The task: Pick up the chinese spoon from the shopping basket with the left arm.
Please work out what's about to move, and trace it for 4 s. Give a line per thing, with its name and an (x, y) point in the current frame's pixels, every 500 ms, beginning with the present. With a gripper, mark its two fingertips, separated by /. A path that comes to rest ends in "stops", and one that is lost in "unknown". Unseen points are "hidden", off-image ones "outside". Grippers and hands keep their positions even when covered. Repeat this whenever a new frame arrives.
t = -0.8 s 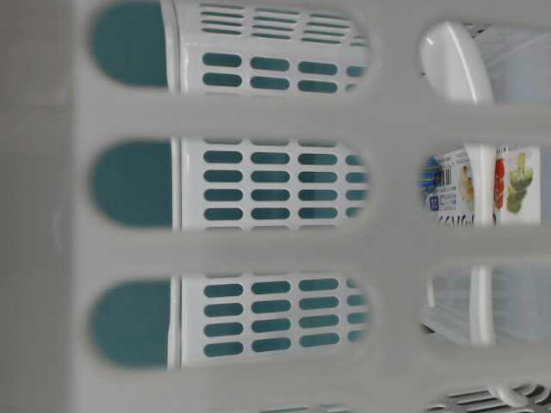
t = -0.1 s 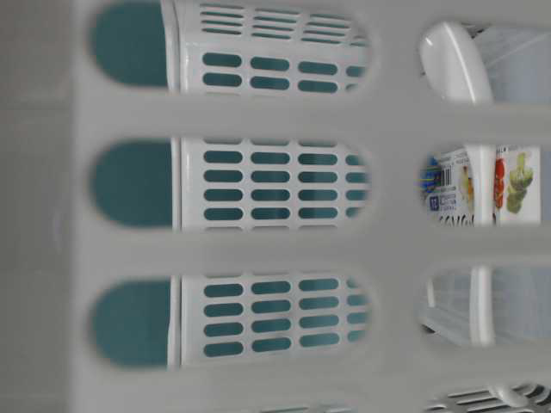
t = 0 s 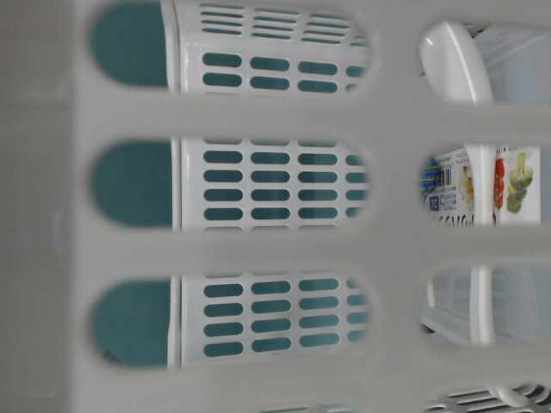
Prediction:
white chinese spoon: (474, 185) (474, 185) (474, 185) (476, 187) (255, 189) hidden hidden hidden hidden
black robot gripper: outside (244, 255)/(269, 255) (442, 208)/(433, 240) (514, 196)/(498, 221) (286, 185)/(279, 196) outside outside outside outside

